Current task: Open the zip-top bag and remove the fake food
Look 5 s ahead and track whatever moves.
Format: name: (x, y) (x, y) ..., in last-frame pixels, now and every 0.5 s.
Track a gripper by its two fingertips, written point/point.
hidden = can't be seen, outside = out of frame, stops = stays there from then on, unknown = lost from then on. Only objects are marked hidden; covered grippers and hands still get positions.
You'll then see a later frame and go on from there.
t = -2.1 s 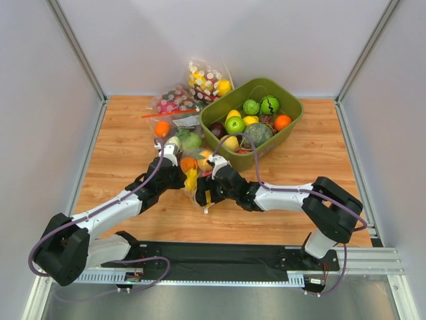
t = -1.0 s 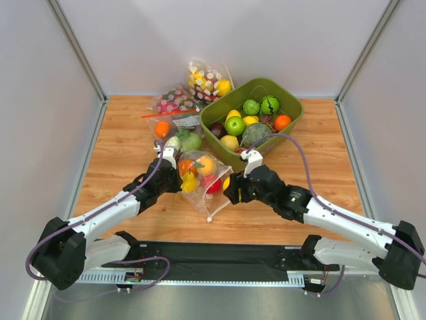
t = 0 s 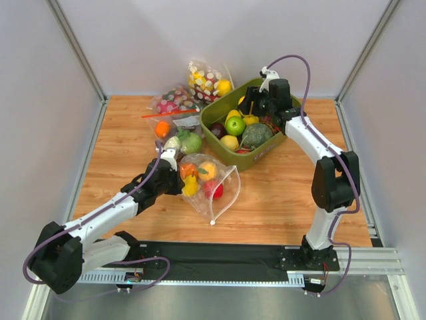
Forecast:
red apple: (213, 189) (214, 191) (214, 191) (215, 191) (215, 191) (214, 191) (213, 190) (216, 187) (229, 192) (248, 168) (273, 112)
robot's right gripper: (241, 106)/(254, 106) (239, 109)/(258, 108) (240, 135)/(258, 130) (234, 190)/(248, 183) (214, 198)/(228, 190) (208, 194)/(224, 186) (208, 195)/(222, 188) (211, 197)/(223, 188) (226, 214)/(238, 204) (247, 173)/(263, 166) (269, 111)/(285, 111)

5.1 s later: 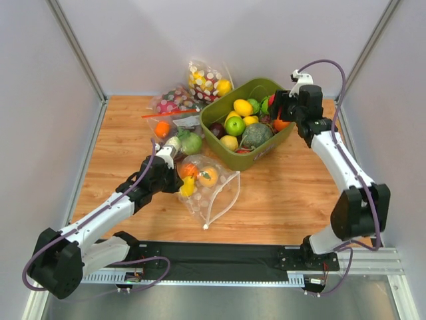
red apple: (277, 103) (269, 115) (264, 113) stops
peach with green leaf: (208, 177) (208, 177) (208, 177) (209, 177) (210, 176) (210, 175) (209, 173) (207, 171) (206, 171) (214, 174) (227, 187)
yellow pear: (187, 187) (188, 187) (188, 187) (188, 187) (189, 187) (190, 188) (193, 191) (195, 196) (195, 198) (190, 191) (187, 189)
robot's left gripper: (183, 182)/(183, 182) (184, 183)/(184, 183) (184, 183)/(184, 183) (184, 183)/(184, 183) (186, 183)/(186, 183) (189, 184)/(189, 184) (194, 188)/(194, 188) (197, 192)/(197, 192) (198, 193)/(198, 193) (188, 185)/(188, 185) (185, 182)/(185, 182)
robot's right gripper: (270, 109)/(287, 109) (273, 106)/(293, 107) (268, 117)/(287, 116) (237, 181)/(248, 174) (223, 204)/(232, 197) (210, 198)/(222, 188) (206, 186)/(220, 176) (202, 179)/(217, 167) (200, 178)/(209, 170) (212, 179)/(222, 171) (226, 194)/(236, 185)

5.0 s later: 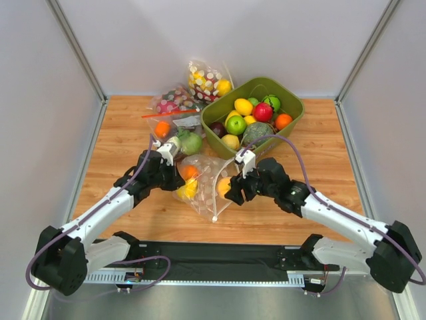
peach with green leaf: (226, 187) (234, 179) (259, 128) hidden (282, 115) (280, 123) stops
robot's right gripper: (226, 194)/(236, 185) (234, 187)/(245, 176) (253, 124)/(267, 118) (278, 103)/(293, 103) (279, 106)/(299, 106) (262, 123)/(281, 122) (238, 183)/(247, 180) (222, 195)/(229, 191) (206, 189)/(215, 184) (197, 188)/(206, 183) (189, 186)/(197, 181)

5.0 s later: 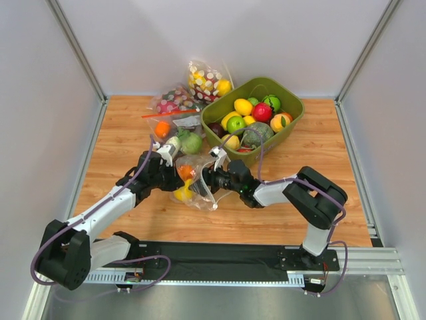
clear polka-dot zip-top bag: (198, 182) (197, 182) (198, 182) (199, 186) (199, 190) (200, 191) (201, 192) stops
yellow pear: (184, 192) (184, 194) (184, 194) (194, 191) (210, 189) (225, 174) (233, 128) (229, 125) (225, 128) (223, 131) (222, 132)
orange fruit: (186, 173) (186, 173) (185, 174) (185, 177) (186, 178) (185, 178) (184, 179) (185, 179) (185, 179) (187, 179) (193, 179)
robot's left gripper: (184, 183)/(184, 183) (185, 185)/(185, 185) (184, 185)/(184, 185) (179, 187)/(179, 187) (178, 188)/(178, 188) (177, 188)/(177, 188) (177, 189)/(177, 189) (178, 189)/(178, 189) stops
robot's right gripper: (189, 186)/(197, 181) (185, 187)/(193, 181) (187, 185)/(190, 182) (198, 185)/(202, 182) (214, 184)/(219, 180) (230, 176)/(235, 171) (236, 120)/(242, 117) (230, 109)/(241, 105) (234, 119)/(248, 113) (233, 187)/(241, 181) (225, 195)/(231, 191)

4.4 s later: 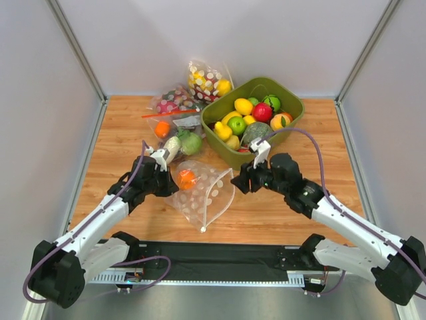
orange fruit: (186, 179) (193, 179) (198, 179) (197, 181) (197, 181) (198, 181) (203, 182) (206, 187) (209, 190) (220, 189) (243, 183)
robot's left gripper: (178, 188)/(178, 188) (180, 187)/(180, 187) (183, 187)/(183, 187) (186, 196)/(190, 196) (175, 176)/(192, 178) (181, 171)/(194, 172) (189, 175)/(192, 175) (192, 179)/(195, 180) (194, 181)/(195, 181) (191, 182)/(191, 182) (189, 182)/(189, 182)
robot's right gripper: (231, 180)/(240, 174) (227, 194)/(233, 190) (217, 204)/(223, 199) (213, 202)/(219, 198) (213, 202)/(219, 198) (214, 201)/(220, 197) (207, 194)/(216, 188) (198, 190)/(212, 180) (195, 191)/(204, 185) (203, 192)/(213, 185) (233, 188)/(246, 179)

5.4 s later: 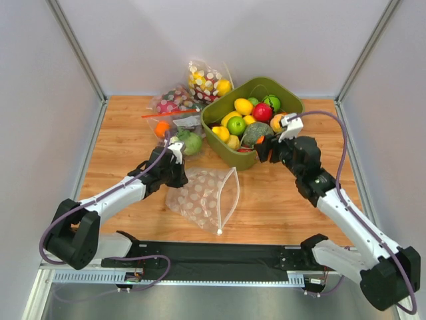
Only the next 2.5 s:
orange fruit: (266, 144) (271, 105) (282, 102) (283, 105) stops
robot's left gripper: (188, 181)/(188, 181) (187, 180)/(187, 180) (187, 180)/(187, 180) (184, 180)/(190, 181) (172, 176)/(188, 179) (151, 156)/(171, 160)
robot's right gripper: (257, 144)/(272, 140) (262, 96)/(276, 95) (276, 96)/(291, 98) (274, 96)/(295, 97) (272, 119)/(294, 120) (275, 145)/(297, 147)

